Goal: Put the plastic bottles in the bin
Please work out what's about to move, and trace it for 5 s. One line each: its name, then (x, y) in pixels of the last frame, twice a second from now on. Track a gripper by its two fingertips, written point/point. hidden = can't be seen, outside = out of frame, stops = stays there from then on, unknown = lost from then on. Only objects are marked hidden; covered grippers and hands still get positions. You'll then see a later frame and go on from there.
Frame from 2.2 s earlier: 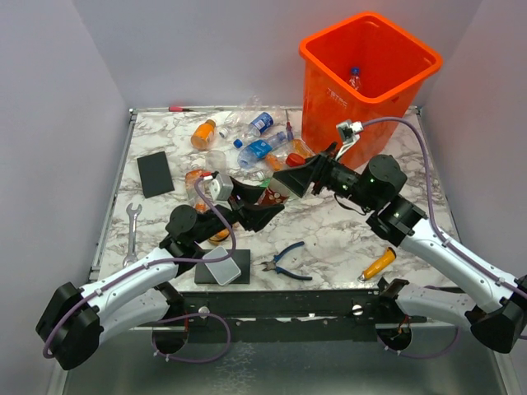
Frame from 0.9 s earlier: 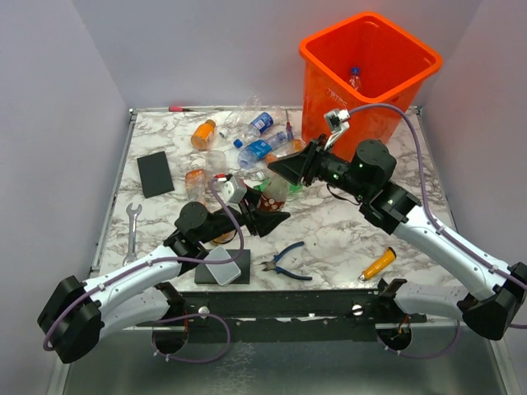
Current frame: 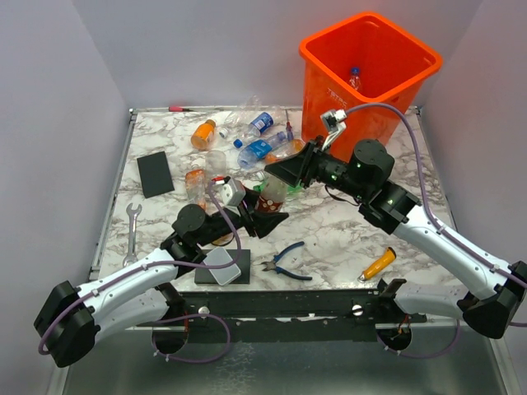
clear bottle with red cap and brown label: (274, 190) (368, 87) hidden hidden hidden hidden hidden hidden hidden hidden hidden
green plastic bottle: (279, 185) (279, 185) (279, 185) (279, 185) (279, 185) (279, 185) (279, 185) (279, 185) (279, 185) (279, 187) (277, 174)
robot's left gripper: (279, 197)/(288, 212) (248, 175)/(272, 195) (226, 170)/(255, 181) (226, 172)/(255, 183) (227, 174)/(257, 184) (227, 176)/(258, 184) (244, 188)/(269, 181) (266, 195)/(279, 175) (271, 199)/(282, 177) (271, 190)/(277, 176) (260, 186)/(269, 177)
robot's right gripper: (267, 167)/(273, 164) (366, 58)/(382, 57) (409, 3)/(424, 11) (405, 25)/(425, 39) (376, 5)/(403, 24) (325, 112)/(351, 108) (322, 198)/(344, 199) (327, 199)/(348, 201) (330, 197)/(352, 199) stops

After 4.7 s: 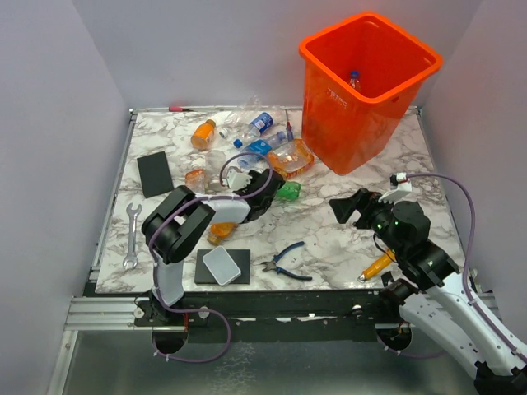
green plastic bottle: (278, 188) (276, 164) (273, 176) (267, 196) (265, 205) (264, 211) (292, 211) (292, 201) (287, 192) (285, 189) (283, 188)
robot's left gripper: (268, 190)/(273, 180) (261, 159)/(275, 156) (269, 185)/(278, 200) (264, 186)/(273, 202) (262, 188)/(272, 202) (253, 182)/(273, 207) (253, 182)/(272, 204) (241, 176)/(266, 195) stops
robot's right gripper: (331, 200)/(354, 202) (329, 194)/(351, 192) (301, 179)/(314, 171) (265, 187)/(282, 179) (262, 185)/(273, 181) (267, 181)/(267, 181) (271, 174)/(288, 169) (303, 199)/(326, 202) (293, 182)/(314, 195) (284, 182)/(305, 193) (287, 182)/(311, 184)

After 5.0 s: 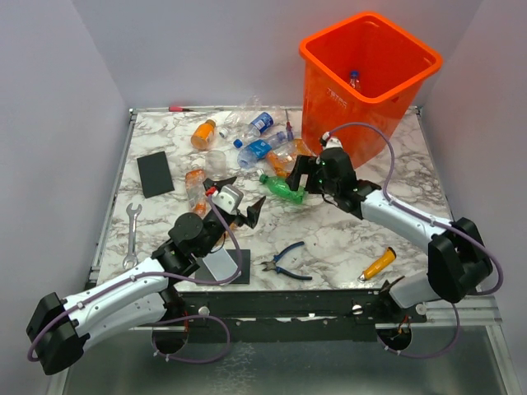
green plastic bottle: (282, 188) (280, 187) (279, 186) (287, 171) (297, 165) (305, 164) (303, 168) (302, 173) (301, 177) stops
robot's left gripper: (238, 177)/(265, 196) (238, 178)/(265, 197) (239, 179)/(266, 198) (238, 178)/(265, 197) (278, 178)/(297, 204) (295, 182)/(310, 207) (303, 178)/(313, 194) (305, 184)/(313, 198) (296, 192)/(304, 207) (293, 194)/(301, 209) (293, 196)/(301, 211)
robot's right gripper: (287, 180)/(311, 182) (279, 193)/(301, 183) (281, 196)/(294, 190) (282, 190)/(294, 187) (295, 179)/(300, 177) (301, 181)/(301, 177) (303, 181)/(302, 177) (300, 182)/(303, 176) (306, 168)/(318, 161) (293, 151)/(312, 144) (298, 152)/(301, 151)

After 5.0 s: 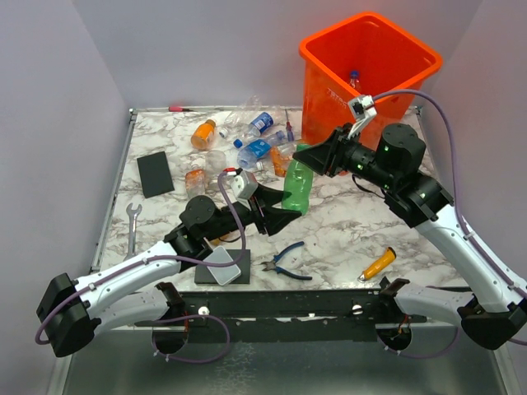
green plastic bottle: (299, 181) (329, 158) (393, 78) (377, 44) (361, 70) (370, 93) stops
small orange juice bottle: (222, 226) (222, 226) (222, 226) (222, 226) (222, 226) (222, 226) (222, 226) (222, 226) (233, 212) (250, 188) (267, 211)
robot's left gripper: (293, 196)/(301, 211) (262, 172)/(286, 196) (209, 174)/(242, 185) (201, 172)/(235, 181) (204, 173)/(238, 181) (211, 175)/(244, 185) (221, 190)/(251, 199) (218, 206)/(244, 217) (222, 214)/(239, 222) (244, 181)/(261, 187) (283, 203)/(292, 223)
robot's right gripper: (298, 152)/(302, 151) (331, 134)/(337, 132) (413, 44)/(424, 47) (397, 6)/(406, 10) (354, 30)/(379, 41) (341, 47)/(369, 50) (309, 197)/(328, 197) (314, 216)/(329, 218) (316, 217)/(331, 219) (319, 203)/(335, 204) (304, 197)/(311, 203)

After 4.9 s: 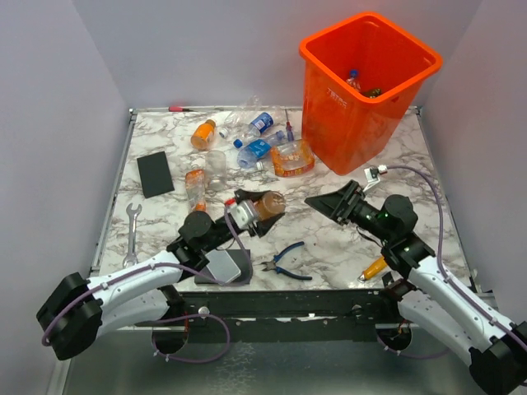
small orange juice bottle: (267, 206) (268, 230) (269, 246) (270, 249) (270, 249) (274, 240) (294, 225) (313, 209) (316, 204) (306, 205) (302, 206)
robot's left gripper: (273, 193)/(284, 211) (293, 236)/(290, 249) (284, 261)/(272, 268) (286, 260)/(273, 266) (287, 259)/(274, 265) (289, 253)/(269, 266) (281, 232)/(282, 261) (272, 180)/(295, 198) (277, 183)/(297, 200) (295, 197)/(308, 220) (304, 212)/(311, 226)
robot's right gripper: (307, 199)/(314, 204) (290, 194)/(303, 198) (273, 221)/(286, 218) (259, 235)/(274, 225) (258, 240)/(268, 233) (263, 228)/(270, 224) (318, 155)/(329, 153) (333, 176)/(343, 176) (308, 198)/(316, 196) (305, 191)/(313, 188) (305, 190)/(313, 187)

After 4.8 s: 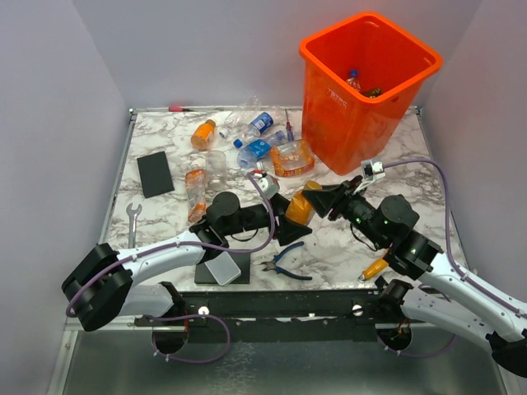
small orange juice bottle: (302, 205) (302, 207) (301, 210) (311, 188) (370, 93) (399, 36) (387, 74) hidden (382, 92) stops
robot's left gripper: (303, 209)/(312, 229) (304, 213)/(311, 228) (303, 212)/(310, 230) (298, 205)/(311, 230) (259, 178)/(285, 194) (234, 172)/(264, 180) (235, 174)/(265, 181) (230, 175)/(261, 180) (218, 169)/(250, 170) (174, 192)/(201, 181) (180, 210)/(207, 203)
robot's right gripper: (306, 189)/(313, 186) (301, 190)/(319, 184) (290, 192)/(307, 188) (300, 191)/(309, 189) (392, 60)/(408, 65) (416, 10)/(428, 19) (391, 12)/(416, 30) (329, 106)/(355, 107) (315, 198)/(335, 200) (307, 211)/(325, 210) (307, 213)/(325, 212)

